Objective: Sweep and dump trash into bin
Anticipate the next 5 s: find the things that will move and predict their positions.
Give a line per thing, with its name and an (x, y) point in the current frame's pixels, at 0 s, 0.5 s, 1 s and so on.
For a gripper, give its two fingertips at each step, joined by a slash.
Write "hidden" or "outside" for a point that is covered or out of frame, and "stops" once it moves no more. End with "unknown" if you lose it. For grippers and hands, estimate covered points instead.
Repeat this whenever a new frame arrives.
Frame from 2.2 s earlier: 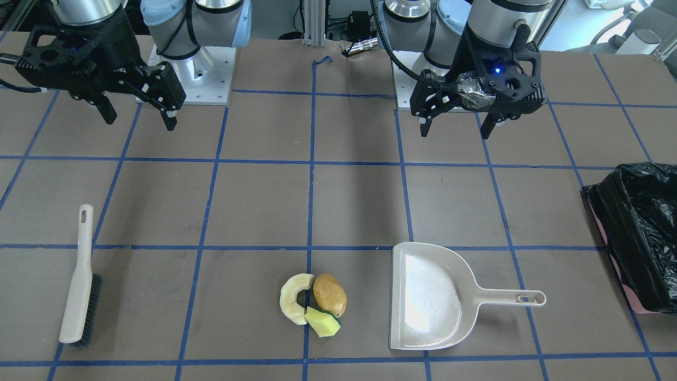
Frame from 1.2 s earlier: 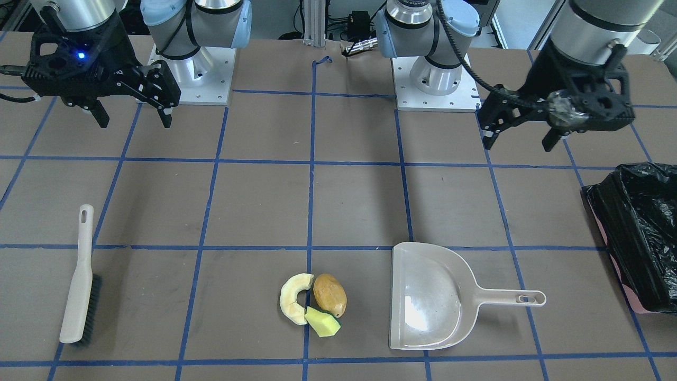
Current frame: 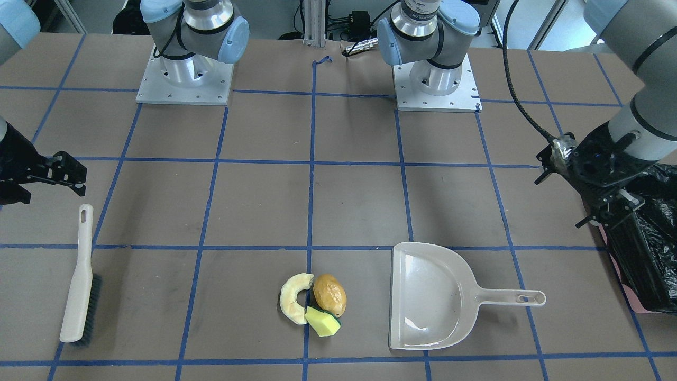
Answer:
white hand brush: (80, 288) (80, 288) (80, 288) (80, 288) (80, 288) (80, 289) (83, 292) (104, 299) (165, 299) (203, 292) (241, 285)
robot's left gripper: (576, 223)/(539, 184) (561, 257)/(532, 214) (552, 276)/(530, 232) (537, 302)/(522, 257) (526, 308)/(516, 264) (531, 314)/(519, 270) (526, 320)/(514, 277) (519, 319)/(507, 278) (511, 314)/(503, 283) (507, 304)/(503, 289) (508, 304)/(504, 289)
robot's right gripper: (83, 193)/(32, 199) (93, 227)/(46, 232) (100, 228)/(56, 232) (103, 228)/(65, 232) (104, 230)/(70, 233) (97, 231)/(81, 233) (96, 233)/(84, 235) (121, 241)/(108, 241) (183, 240)/(171, 241) (240, 227)/(229, 226) (271, 223)/(260, 222)

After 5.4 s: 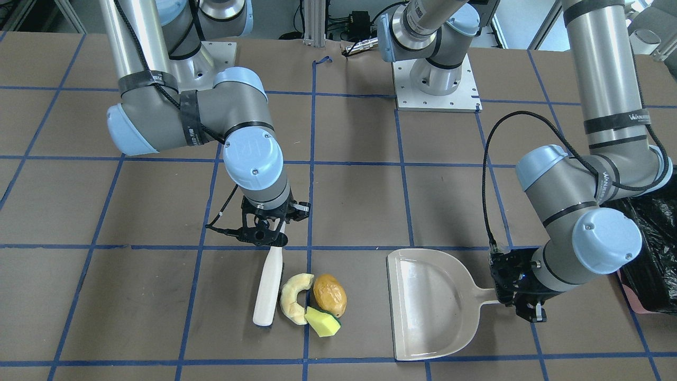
white hand brush: (270, 279) (297, 283) (333, 287) (362, 283) (390, 276) (404, 274) (386, 281) (368, 288) (352, 300) (364, 319) (376, 329)
pale curved food piece: (293, 297) (316, 301) (353, 303) (382, 305) (408, 306) (426, 307) stops
brown potato: (330, 294) (348, 297) (378, 301) (405, 310) (430, 321) (447, 328) stops
yellow sponge piece: (323, 322) (344, 331) (374, 343) (386, 343) (391, 340) (396, 339) stops
robot's right gripper: (287, 218)/(277, 217) (315, 224)/(305, 222) (352, 228)/(341, 226) (392, 230)/(382, 228) (418, 224)/(407, 222) (432, 210)/(421, 207) (437, 198)/(426, 195) (395, 218)/(385, 214) (368, 239)/(357, 237) (369, 261)/(358, 261) (375, 265)/(364, 265)

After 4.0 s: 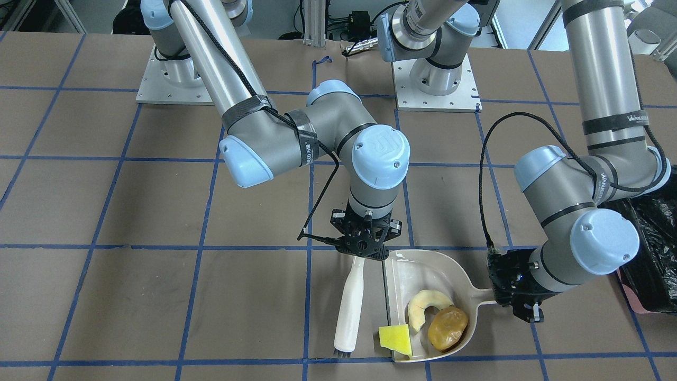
white hand brush: (352, 301) (364, 319) (376, 328) (386, 320) (379, 314) (350, 310) (321, 306) (229, 304) (133, 301) (95, 302) (82, 303)
white dustpan: (437, 304) (437, 304) (437, 304) (438, 304) (438, 305) (439, 305) (439, 306) (512, 292) (591, 276) (632, 248) (657, 214)
pale curved food piece: (425, 306) (425, 306) (426, 306) (429, 305) (431, 305) (431, 305) (432, 306) (502, 291) (578, 275) hidden hidden
brown potato: (447, 328) (447, 328) (448, 328) (450, 327) (451, 327) (452, 327) (454, 327) (531, 312) (614, 297) hidden hidden
yellow sponge piece: (396, 339) (396, 339) (399, 338) (407, 335) (412, 334) (414, 335) (416, 336) (492, 324) (575, 310) hidden hidden
robot's left gripper: (504, 304)/(500, 289) (504, 304)/(500, 289) (505, 304)/(501, 289) (506, 304)/(502, 289) (506, 304)/(502, 289) (506, 303)/(502, 288) (508, 304)/(504, 288) (552, 300)/(545, 284) (654, 276)/(644, 260) outside outside
robot's right gripper: (368, 239)/(357, 237) (369, 261)/(358, 261) (376, 265)/(364, 265) (389, 258)/(377, 258) (405, 247)/(394, 246) (407, 229)/(395, 227) (350, 235)/(338, 233) (247, 239)/(235, 237) (153, 237)/(141, 236) (106, 239)/(93, 239) (88, 243)/(75, 244)

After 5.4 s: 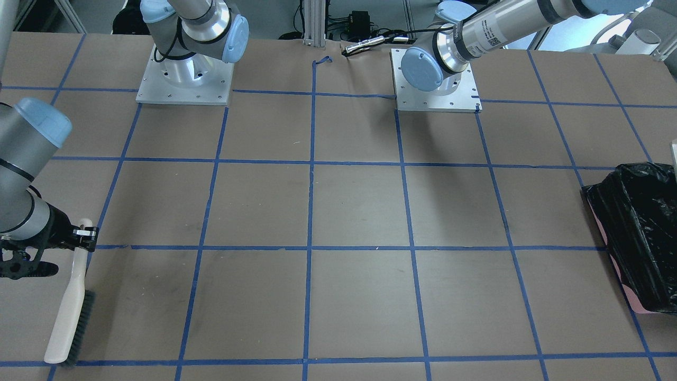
white hand brush: (72, 305) (73, 302) (74, 299) (78, 295) stops
white dustpan: (676, 188) hidden hidden hidden hidden (675, 208) (598, 260) (537, 286) (484, 298) (453, 305) (450, 307)
pale curved food piece: hidden hidden (673, 210) (655, 226) hidden hidden (652, 228) hidden hidden hidden hidden
brown potato: hidden hidden (665, 228) (662, 247) hidden hidden hidden hidden hidden hidden hidden
robot's left gripper: outside outside outside outside outside outside outside (591, 305)/(586, 287) (537, 314)/(534, 297) (526, 318)/(524, 301) (522, 319)/(520, 302)
robot's right gripper: (93, 247)/(81, 247) (93, 245)/(81, 245) (95, 241)/(83, 240) (100, 238)/(88, 238) (105, 238)/(72, 238) (84, 227)/(36, 224) (82, 196)/(27, 192) (106, 181)/(49, 177) (142, 173)/(85, 173) (165, 164)/(108, 167) (164, 150)/(105, 152)

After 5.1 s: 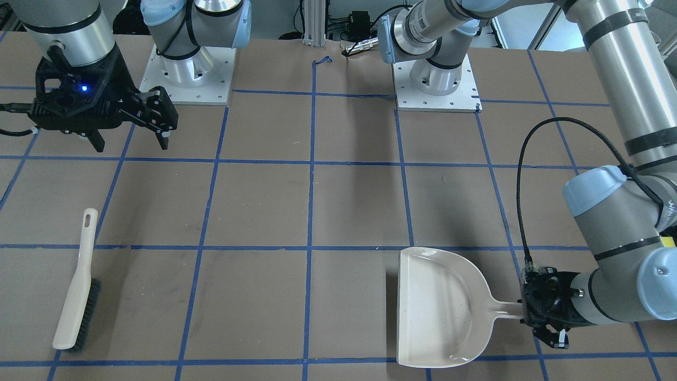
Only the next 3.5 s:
white dustpan: (450, 307) (441, 311) (435, 312) stops
robot's left gripper: (522, 320)/(520, 303) (511, 322)/(509, 306) (515, 333)/(509, 294) (535, 314)/(520, 269) (539, 237)/(506, 193) (515, 167)/(468, 138) (504, 136)/(456, 127) (506, 138)/(457, 137)
robot's right gripper: (165, 146)/(107, 148) (175, 142)/(120, 141) (174, 141)/(119, 140) (174, 141)/(119, 140) (173, 136)/(117, 135) (173, 135)/(117, 135) (175, 133)/(119, 133) (177, 129)/(123, 128)

